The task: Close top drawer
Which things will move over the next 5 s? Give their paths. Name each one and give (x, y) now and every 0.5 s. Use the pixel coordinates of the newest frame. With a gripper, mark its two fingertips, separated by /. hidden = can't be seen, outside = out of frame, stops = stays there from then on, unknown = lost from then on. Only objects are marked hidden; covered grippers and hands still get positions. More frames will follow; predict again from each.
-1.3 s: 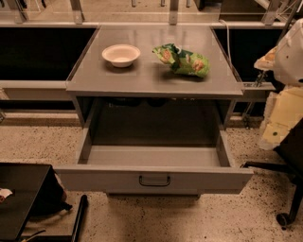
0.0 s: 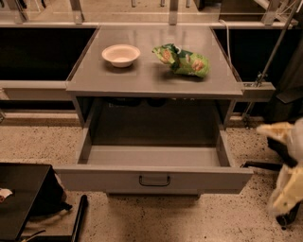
gray drawer with black handle: (154, 147) (154, 147) (154, 147) (154, 147) (154, 147) (154, 147) (154, 147) (154, 138) (154, 133) (155, 128) (155, 126)
robot gripper: (258, 129)/(274, 212) (239, 177)/(263, 235) (226, 197)/(246, 240) (222, 200)/(231, 240) (229, 197)/(226, 240) (237, 194)/(222, 240) (228, 188)/(212, 240) (216, 181)/(203, 235) (206, 174)/(195, 227) (195, 167)/(184, 218) (190, 163)/(178, 214)

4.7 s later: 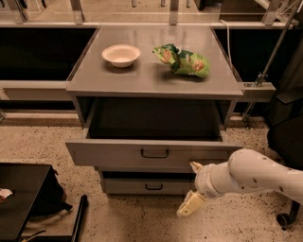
gray drawer with black handle: (155, 126) (155, 125) (155, 122) (155, 116) (155, 110) (155, 110) (155, 110) (155, 110) (155, 110) (155, 109) (155, 106)
robot gripper: (191, 163)/(179, 214) (191, 160)/(180, 210) (194, 151)/(185, 198) (197, 130)/(185, 177) (200, 109)/(186, 156) (196, 118)/(183, 169) (196, 124)/(182, 175) (197, 124)/(183, 173) (199, 126)/(185, 170) (196, 129)/(182, 170) (197, 124)/(180, 162)

